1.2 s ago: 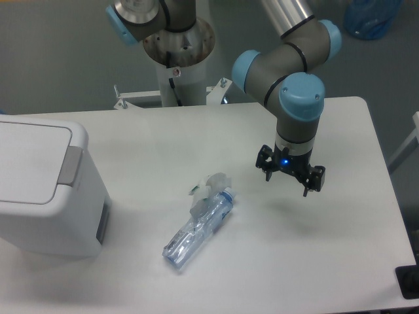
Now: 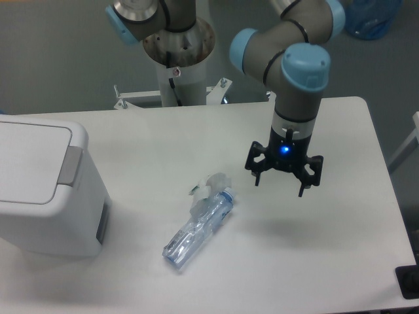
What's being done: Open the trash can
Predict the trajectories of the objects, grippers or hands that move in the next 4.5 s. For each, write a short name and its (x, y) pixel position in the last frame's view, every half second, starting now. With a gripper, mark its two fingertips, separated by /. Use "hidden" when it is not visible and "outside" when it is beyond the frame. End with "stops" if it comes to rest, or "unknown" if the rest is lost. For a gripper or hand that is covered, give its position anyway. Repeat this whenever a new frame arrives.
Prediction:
white trash can lid: (27, 162) (27, 162) (27, 162) (27, 162) (27, 162) (27, 162) (22, 154) hidden hidden hidden
gripper: (301, 194)/(261, 184) (280, 200)/(234, 194) (246, 209)/(196, 202) (190, 208)/(137, 196) (143, 193)/(92, 178) (125, 186)/(77, 169) (122, 186)/(75, 169) (127, 187)/(80, 172) (177, 189)/(127, 178) (285, 192)/(241, 187)

